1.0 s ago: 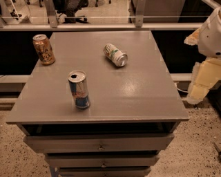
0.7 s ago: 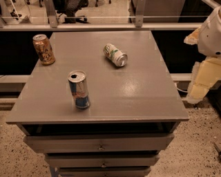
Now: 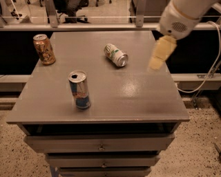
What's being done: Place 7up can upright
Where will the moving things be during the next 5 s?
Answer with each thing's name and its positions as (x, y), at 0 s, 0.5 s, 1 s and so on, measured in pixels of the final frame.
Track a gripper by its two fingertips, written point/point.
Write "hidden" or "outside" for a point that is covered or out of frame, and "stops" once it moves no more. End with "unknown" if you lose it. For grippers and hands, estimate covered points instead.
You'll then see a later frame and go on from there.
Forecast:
white and green 7up can: (115, 55) (115, 55) (115, 55) (115, 55) (115, 55) (116, 55) (118, 54) (119, 52) (120, 46) (125, 40) (133, 36)
robot gripper with yellow fingers: (151, 70)/(157, 30) (131, 58)/(143, 26) (118, 55)/(135, 28) (105, 53)/(128, 31) (99, 53)/(128, 36) (102, 55)/(127, 42) (107, 56)/(123, 47) (109, 53)/(121, 45) (108, 47)/(120, 39) (114, 39)/(123, 31) (122, 32)/(129, 24)

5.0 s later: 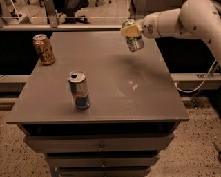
white and green 7up can: (133, 36) (141, 37) (141, 37) (143, 41) (144, 45) (143, 49) (143, 52) (143, 57) (144, 62) stops
robot gripper with yellow fingers: (122, 32)/(129, 24) (131, 34)/(137, 25) (131, 34)/(137, 25) (135, 38)/(141, 28) (136, 43)/(143, 32) (136, 47)/(144, 35) (136, 51)/(144, 39) (136, 60)/(145, 44) (136, 69)/(146, 48) (152, 76)/(160, 42) (170, 70)/(179, 34)

